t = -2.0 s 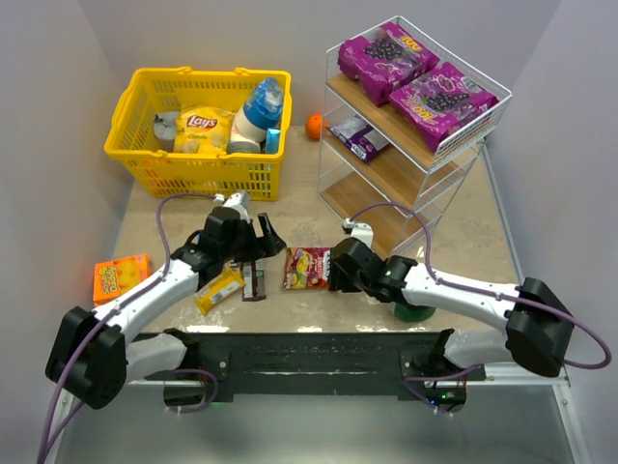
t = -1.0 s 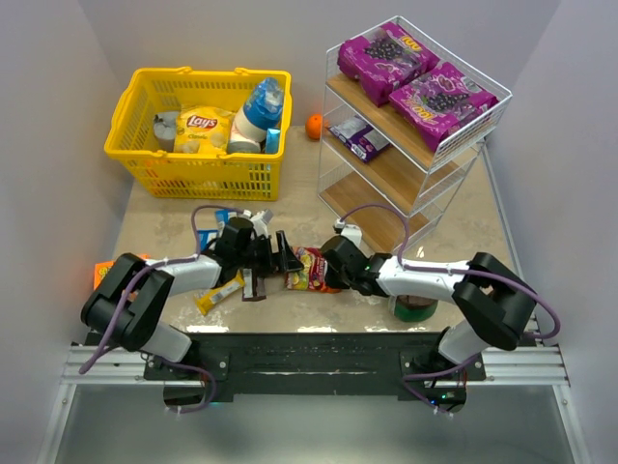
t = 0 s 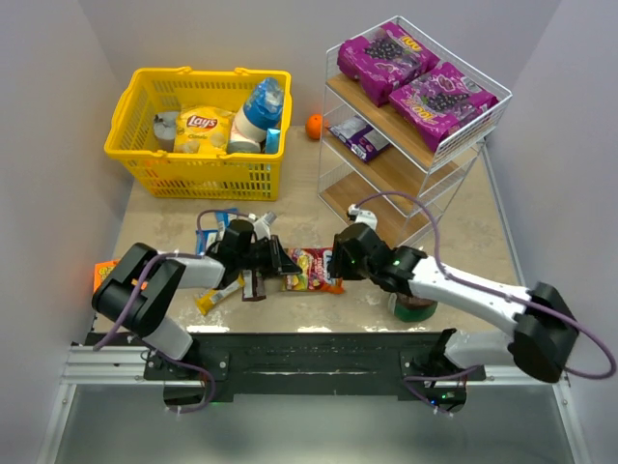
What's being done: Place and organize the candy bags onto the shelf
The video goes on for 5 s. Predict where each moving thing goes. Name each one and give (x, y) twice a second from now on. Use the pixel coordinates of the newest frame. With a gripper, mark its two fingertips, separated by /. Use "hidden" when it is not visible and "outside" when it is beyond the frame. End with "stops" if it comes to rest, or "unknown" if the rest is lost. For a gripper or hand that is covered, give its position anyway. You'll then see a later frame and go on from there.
red and orange fruit candy bag: (313, 270) (321, 214) (330, 160) (370, 156) (390, 163) (401, 166) (408, 168) (416, 171) stops
robot's left gripper: (300, 270)/(301, 270) (304, 229)/(305, 229) (316, 168)/(316, 167) (361, 161)/(362, 160) (378, 169)/(379, 169) (401, 166)/(402, 165) (404, 168)/(406, 166) (402, 177)/(412, 166) (401, 184)/(401, 184) (405, 189)/(408, 187) (383, 198)/(395, 189)
robot's right gripper: (329, 267)/(341, 267) (324, 242)/(340, 235) (338, 263)/(353, 253) (375, 278)/(384, 277) (413, 271)/(420, 272) (418, 270)/(427, 271) stops

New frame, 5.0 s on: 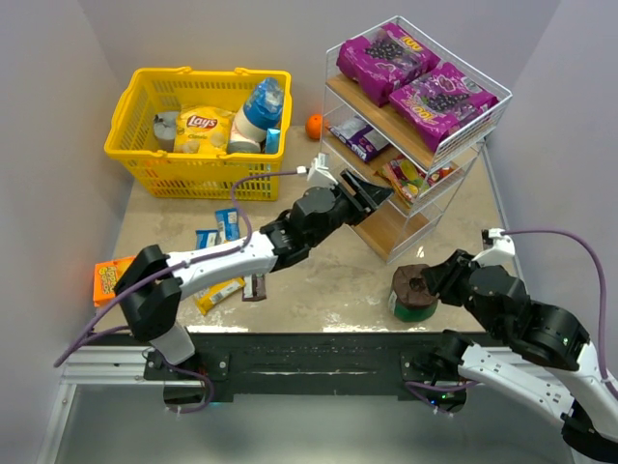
brown chocolate bar: (254, 278) (254, 278) (254, 278) (254, 278) (250, 275) (253, 275) (273, 279) (273, 279) (273, 279) (268, 279) (267, 279)
robot's left gripper: (379, 199)/(391, 190) (345, 195)/(358, 190) (248, 231)/(268, 222) (205, 251)/(230, 235) (209, 254)/(234, 240) (213, 255)/(238, 241) (226, 271)/(249, 259) (237, 286)/(257, 277) (242, 298)/(258, 290) (247, 298)/(260, 288) (244, 295)/(256, 284)
robot's right gripper: (422, 269)/(431, 271) (411, 263)/(421, 265) (339, 264)/(355, 263) (266, 296)/(284, 290) (247, 285)/(260, 281) (262, 282)/(262, 282) (279, 284)/(290, 282) (278, 260)/(283, 260) (293, 283)/(295, 283) (265, 297)/(267, 296) (282, 274)/(288, 272)

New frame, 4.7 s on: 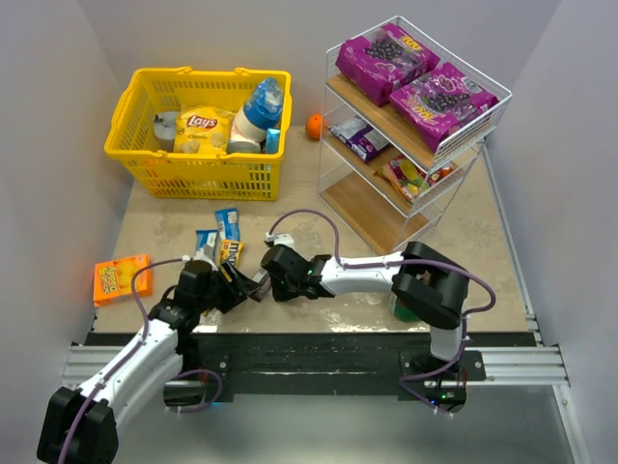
brown chocolate bar: (266, 279) (268, 278) (268, 277) (268, 277) (270, 276) (271, 275) (271, 275) (271, 277) (277, 268) (312, 229) (350, 194)
robot's left gripper: (245, 297)/(258, 286) (245, 293)/(257, 283) (245, 293)/(257, 282) (245, 293)/(256, 282) (245, 293)/(256, 282) (248, 289)/(258, 278) (257, 284)/(262, 277) (261, 285)/(261, 284) (264, 279)/(264, 279) (300, 232)/(300, 232) (346, 200)/(346, 200)
robot's right gripper: (274, 293)/(277, 292) (280, 252)/(285, 251) (282, 256)/(286, 255) (278, 256)/(282, 255) (280, 260)/(283, 259) (280, 258)/(283, 258) (279, 259)/(281, 259) (279, 259)/(281, 259) (278, 252)/(295, 249) (289, 242)/(306, 230) (305, 244)/(321, 233)

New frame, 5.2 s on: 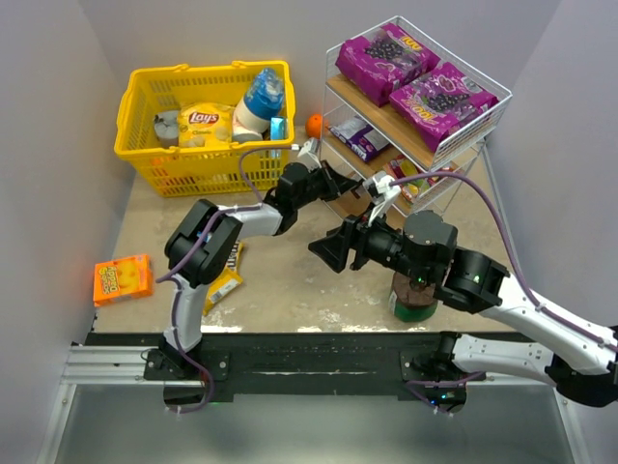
brown chocolate bar: (359, 188) (356, 191) (354, 196) (348, 194) stops
robot's left gripper: (355, 182)/(355, 182) (348, 205)/(348, 205) (348, 201)/(348, 201) (329, 202)/(340, 196) (330, 212)/(336, 208) (334, 202)/(336, 200) (331, 202)/(332, 202) (319, 203)/(331, 195) (267, 228)/(292, 218) (199, 254)/(229, 237) (177, 258)/(206, 237)
robot's right gripper: (310, 244)/(326, 233) (315, 245)/(332, 234) (316, 248)/(333, 238) (314, 251)/(331, 241) (313, 255)/(331, 246) (314, 256)/(331, 247) (313, 257)/(331, 247) (308, 259)/(327, 250) (301, 261)/(328, 250) (267, 279)/(292, 270) (231, 278)/(246, 272)

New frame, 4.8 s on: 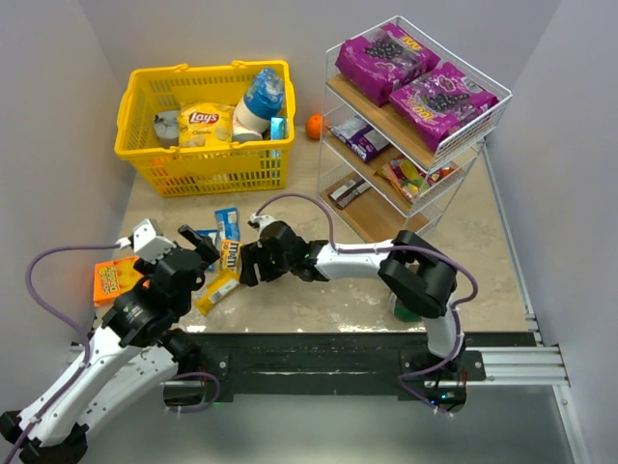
yellow candy packet with white label: (219, 291) (224, 290) (244, 287) (286, 285) (297, 285) (298, 284) (298, 284) (296, 284) (297, 276) (320, 247) (353, 210)
robot's left gripper: (179, 258)/(208, 238) (179, 258)/(209, 238) (196, 253)/(226, 237) (234, 272)/(264, 263) (258, 288)/(281, 282) (266, 291)/(286, 286) (273, 294)/(283, 290) (278, 290)/(278, 290) (276, 288)/(276, 288) (300, 255)/(300, 255) (345, 212)/(345, 212)
robot's right gripper: (241, 280)/(259, 273) (233, 280)/(238, 278) (261, 278)/(261, 278) (312, 277)/(329, 274) (313, 271)/(320, 270) (311, 281)/(315, 280) (311, 281)/(314, 280) (310, 281)/(314, 280) (294, 265)/(314, 259) (308, 248)/(331, 236) (319, 251)/(343, 238)

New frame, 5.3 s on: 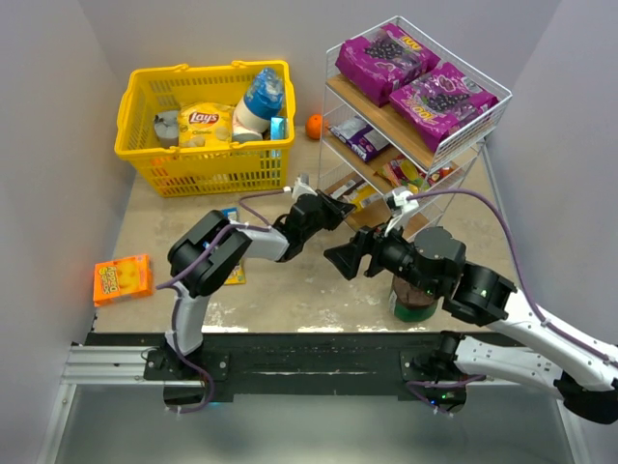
robot's left gripper: (354, 206)/(354, 206) (354, 208)/(354, 208) (352, 213)/(354, 210) (335, 232)/(346, 216) (293, 256)/(308, 243) (221, 287)/(241, 270) (189, 275)/(210, 255) (189, 278)/(211, 258) (190, 279)/(212, 259) (190, 280)/(213, 260) (195, 282)/(217, 263)
robot's right gripper: (325, 251)/(349, 239) (329, 252)/(353, 240) (328, 252)/(352, 241) (324, 251)/(350, 241) (301, 249)/(328, 241) (258, 232)/(286, 225) (238, 249)/(256, 240) (237, 245)/(241, 243) (231, 249)/(245, 243) (231, 249)/(241, 245) (257, 252)/(258, 252)

